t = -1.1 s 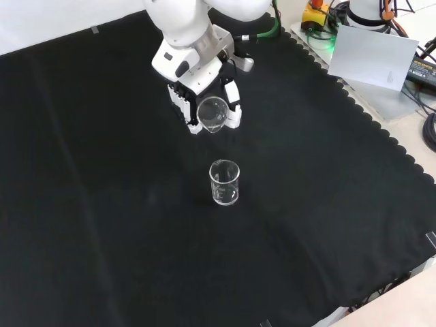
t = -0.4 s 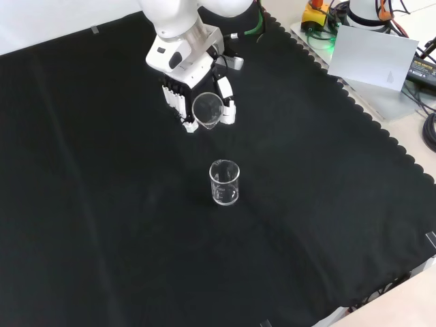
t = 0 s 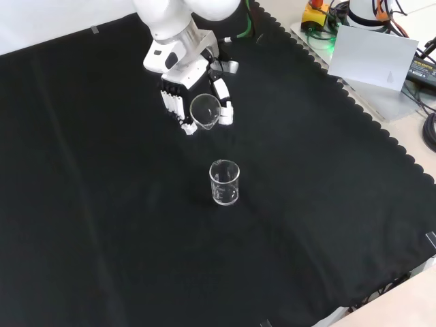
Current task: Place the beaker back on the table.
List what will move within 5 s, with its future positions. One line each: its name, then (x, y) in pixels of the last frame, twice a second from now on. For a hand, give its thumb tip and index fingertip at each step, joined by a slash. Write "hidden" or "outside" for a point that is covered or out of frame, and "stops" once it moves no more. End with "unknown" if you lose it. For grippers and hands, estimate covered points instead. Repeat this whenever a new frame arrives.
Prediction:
clear glass beaker: (206, 112) (204, 121) (202, 127) (201, 134) (200, 142) (199, 146) (197, 148) (195, 147) (193, 145) (191, 143) (189, 142)
five-fingered robot hand: (224, 122)/(190, 131) (224, 129)/(191, 140) (222, 134)/(189, 143) (220, 142)/(186, 148) (219, 149)/(186, 155) (218, 153)/(185, 160) (216, 155)/(184, 162) (212, 153)/(182, 160) (209, 150)/(179, 156) (205, 147)/(176, 153) (203, 143)/(168, 148)

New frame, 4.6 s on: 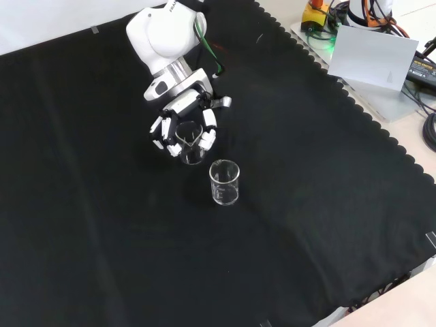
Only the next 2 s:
five-fingered robot hand: (204, 146)/(176, 153) (202, 142)/(166, 147) (202, 132)/(159, 136) (205, 113)/(160, 115) (210, 101)/(163, 100)

